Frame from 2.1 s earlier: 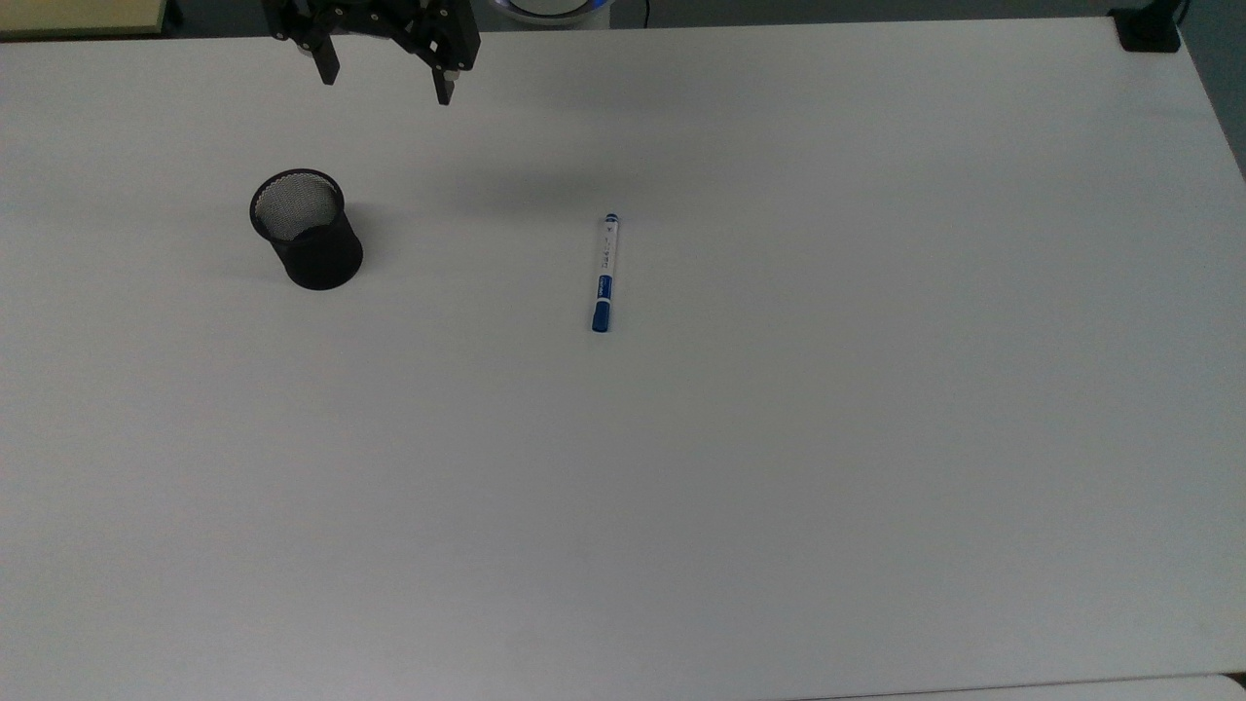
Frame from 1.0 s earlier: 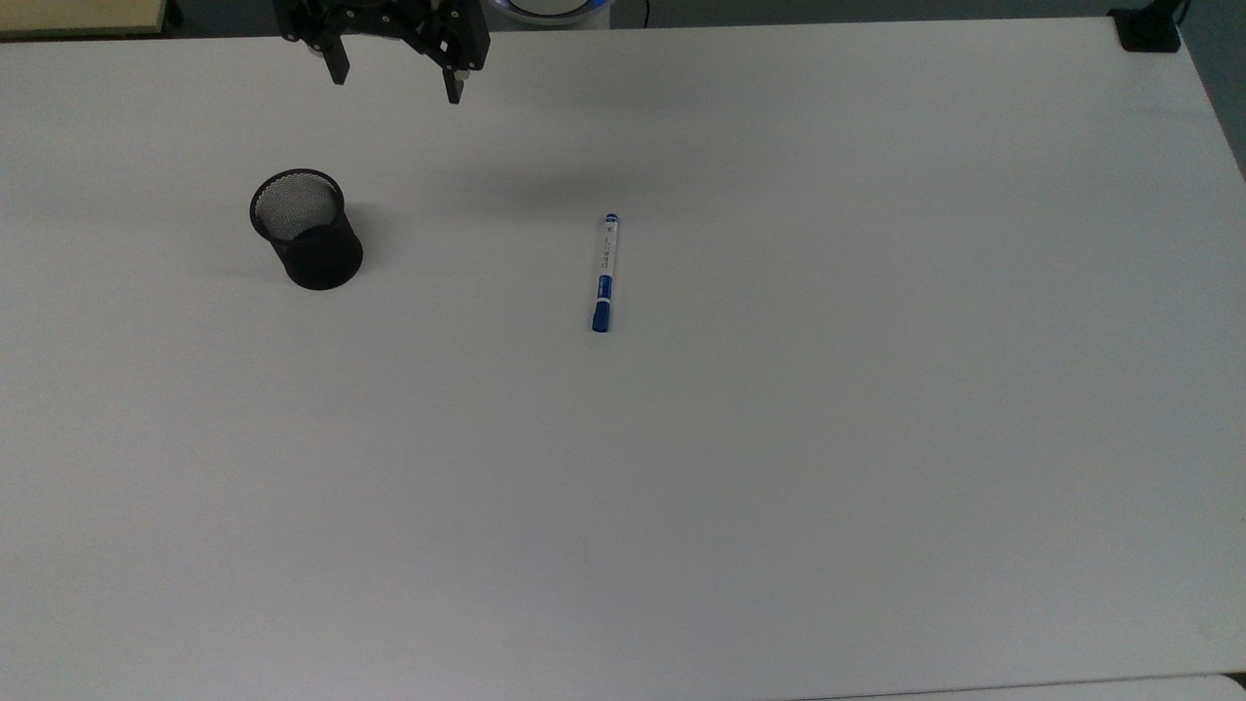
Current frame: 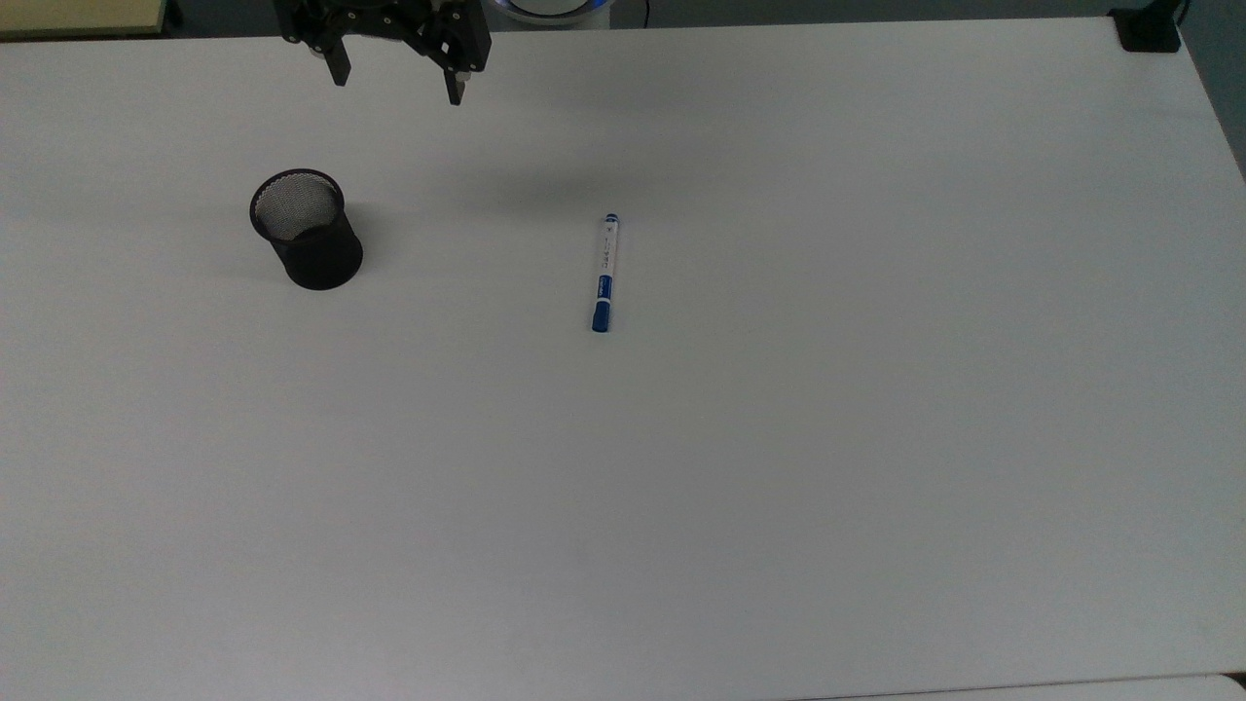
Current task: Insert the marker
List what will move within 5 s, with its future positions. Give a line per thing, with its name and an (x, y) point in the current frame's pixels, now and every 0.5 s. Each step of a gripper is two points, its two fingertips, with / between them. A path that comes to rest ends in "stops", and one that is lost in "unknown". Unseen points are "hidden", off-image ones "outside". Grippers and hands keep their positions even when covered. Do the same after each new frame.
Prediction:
blue and white marker: (605, 273) (605, 273) (605, 273) (605, 273) (605, 273) (605, 273) (604, 273) (588, 275) (500, 245) (324, 199) (208, 220)
gripper: (348, 80)/(452, 97) (350, 82)/(454, 98) (357, 91)/(460, 101) (449, 193)/(543, 197) (536, 263)/(617, 269) (562, 299)/(622, 307) (583, 304)/(612, 308) (586, 307)/(601, 309) (510, 292)/(526, 296) (204, 191)/(222, 198) (186, 239)/(203, 245)

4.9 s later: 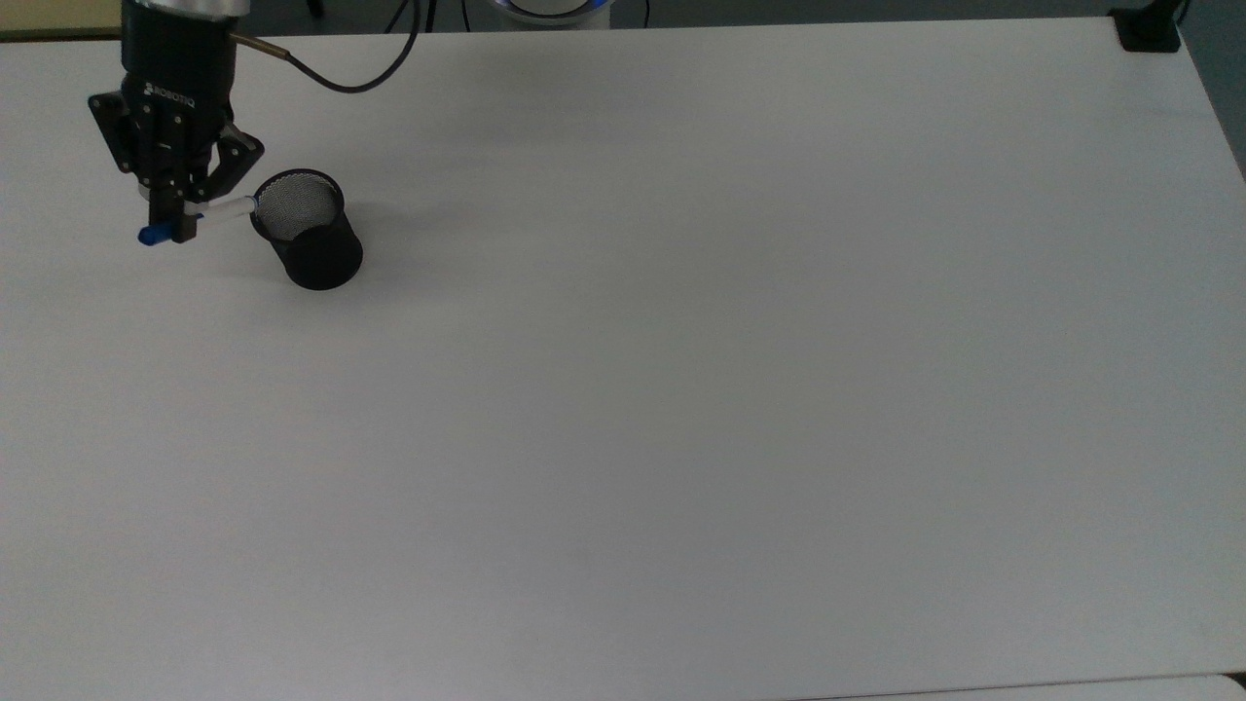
blue and white marker: (199, 218) (247, 228) (253, 233) (247, 225) (245, 222) (243, 217) (255, 208) (288, 208) (284, 234) (296, 230) (296, 230)
gripper: (163, 232)/(181, 238) (221, 244)/(237, 249) (226, 248)/(242, 253) (217, 235)/(233, 240) (218, 234)/(235, 240) (209, 226)/(226, 231) (219, 208)/(236, 213) (263, 219)/(280, 224) (243, 238)/(275, 246) (201, 215)/(292, 241) (245, 193)/(336, 223)

